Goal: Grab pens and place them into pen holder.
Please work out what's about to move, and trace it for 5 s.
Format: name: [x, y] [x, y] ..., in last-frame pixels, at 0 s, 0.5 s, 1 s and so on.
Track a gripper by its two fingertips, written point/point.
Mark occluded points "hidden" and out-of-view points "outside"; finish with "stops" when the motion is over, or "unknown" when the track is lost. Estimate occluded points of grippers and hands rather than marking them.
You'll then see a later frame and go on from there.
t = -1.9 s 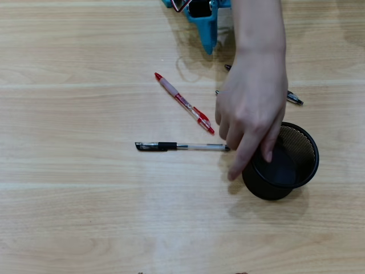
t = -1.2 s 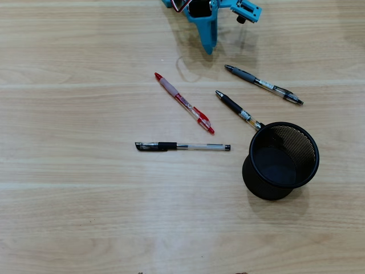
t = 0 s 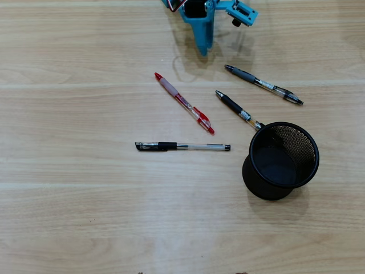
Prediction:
grey-grip retractable pen: [264, 84] [264, 84] [264, 84] [264, 84] [275, 79] [294, 71] [309, 73] [307, 116] [304, 151] [294, 155] [285, 159]
gripper: [208, 49]/[206, 54] [198, 51]/[195, 56] [203, 46]/[201, 52] [257, 46]/[263, 60] [248, 67]/[248, 82] [251, 68]/[251, 71] [330, 67]/[330, 69] [330, 137]/[327, 139] [295, 159]/[291, 160] [298, 150]/[289, 154] [253, 77]/[250, 82]

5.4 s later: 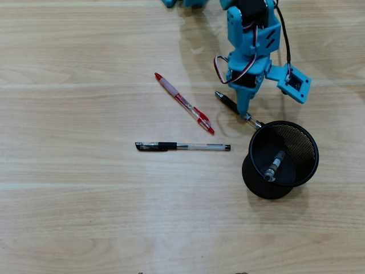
black-grip retractable pen: [244, 114] [246, 111] [259, 120] [279, 137] [298, 153] [299, 156] stops
red pen: [185, 103] [185, 103] [185, 103] [185, 103] [185, 103] [185, 103] [185, 103] [194, 98] [204, 92] [280, 117] [293, 136]
gripper: [252, 102]/[248, 113] [238, 104]/[235, 110] [251, 89]/[249, 91] [305, 124]/[301, 125] [289, 153]/[284, 155] [299, 139]/[290, 142] [194, 81]/[189, 88] [190, 94]/[184, 102] [195, 89]/[192, 91] [312, 127]/[306, 129] [292, 145]/[287, 146]

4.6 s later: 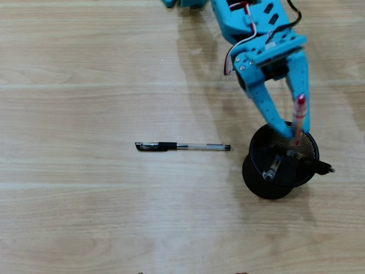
grey-grip retractable pen: [275, 163] [275, 163] [283, 169] stops
black-grip retractable pen: [299, 158] [299, 158] [293, 163] stops
red pen: [298, 124] [292, 139] [266, 162] stops
clear capped pen: [182, 147] [182, 147] [182, 147] [182, 147] [180, 147] [169, 147] [158, 147] [259, 94] [291, 138] [299, 148] [290, 166]
gripper: [304, 134]/[298, 136] [297, 143]/[291, 145] [290, 137]/[280, 140] [219, 119]/[219, 126] [195, 147]/[196, 156] [193, 146]/[193, 152] [165, 151]/[163, 153] [278, 101]/[274, 102] [295, 142]/[291, 143] [307, 153]/[303, 154] [320, 150]/[313, 152]

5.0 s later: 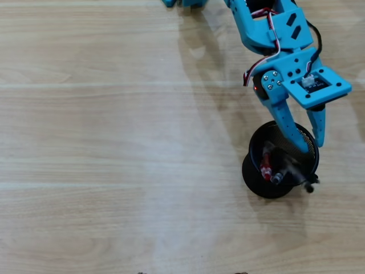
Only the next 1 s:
gripper: [320, 150]/[313, 152] [274, 91]/[272, 94] [209, 64]/[209, 65]

